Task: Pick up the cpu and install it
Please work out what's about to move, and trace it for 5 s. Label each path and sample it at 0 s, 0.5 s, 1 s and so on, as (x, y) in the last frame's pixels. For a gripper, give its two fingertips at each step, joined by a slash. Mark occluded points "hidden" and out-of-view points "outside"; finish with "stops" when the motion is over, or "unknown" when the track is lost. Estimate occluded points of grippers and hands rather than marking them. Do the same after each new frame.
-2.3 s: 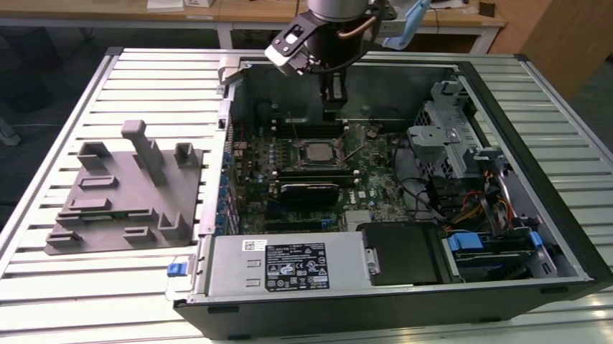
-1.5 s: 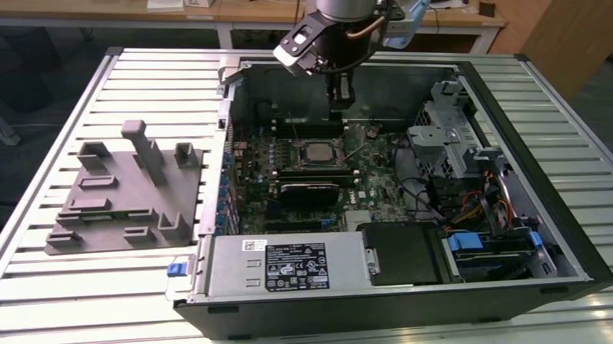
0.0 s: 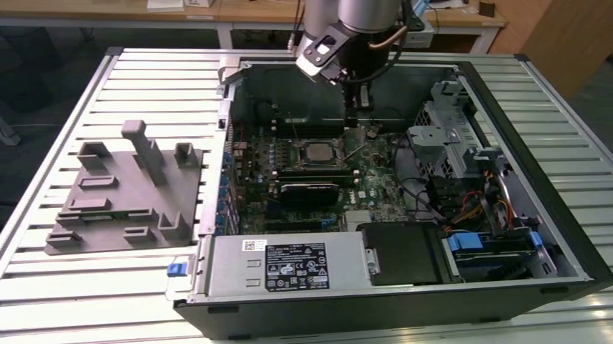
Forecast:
black robot gripper: (351, 127)/(352, 123) (354, 130)/(356, 126) (359, 132)/(361, 128) (363, 133)/(365, 129) (366, 133)/(368, 129) stops

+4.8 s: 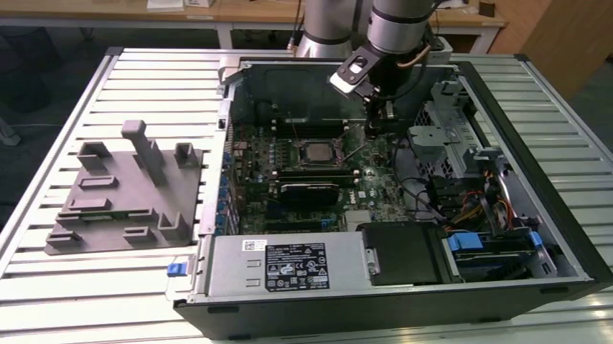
metal CPU socket load plate: (352, 142) (351, 141) (349, 140) (347, 140) (345, 139) (343, 138) (341, 138) (340, 138) (339, 138) (338, 138) (330, 143)
black robot gripper: (372, 135)/(374, 131) (367, 136)/(369, 132) (364, 137)/(366, 133) (362, 137)/(363, 133) (359, 137)/(361, 133) (356, 137)/(358, 133) (354, 137)/(356, 133) (353, 137)/(355, 133) stops

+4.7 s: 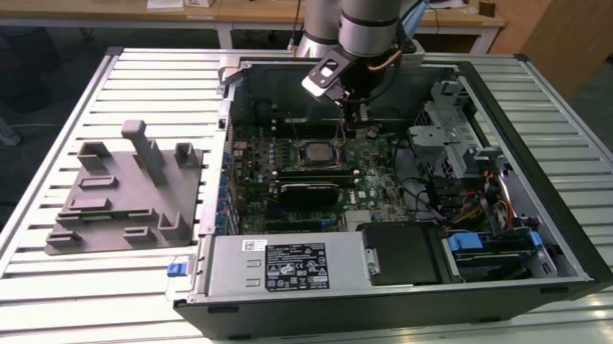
metal CPU socket load plate: (337, 138) (326, 146) (319, 152) stops
black robot gripper: (350, 138)/(351, 134) (348, 138)/(350, 134) (347, 138)/(349, 134) (345, 138)/(347, 134) (344, 139)/(346, 135) (343, 139)/(345, 135) (339, 140)/(341, 136) (329, 142)/(331, 138) (322, 144)/(324, 140) (318, 146)/(320, 142) (314, 148)/(316, 144)

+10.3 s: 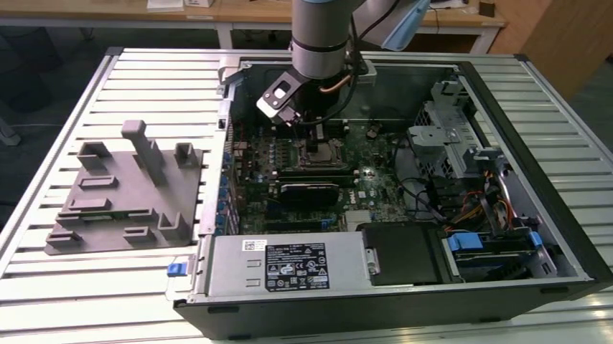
black robot gripper: (311, 152)/(313, 148) (311, 152)/(313, 148) (311, 151)/(313, 148) (311, 150)/(313, 146) (312, 149)/(314, 145) (312, 148)/(314, 144) (312, 148)/(314, 144) (312, 147)/(314, 143) (312, 146)/(314, 143) (312, 142)/(314, 138) (312, 136)/(314, 132)

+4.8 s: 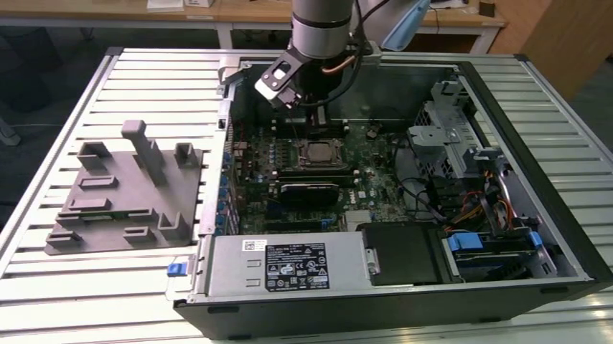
black robot gripper: (312, 139)/(314, 135) (313, 132)/(315, 129) (313, 128)/(315, 124) stops

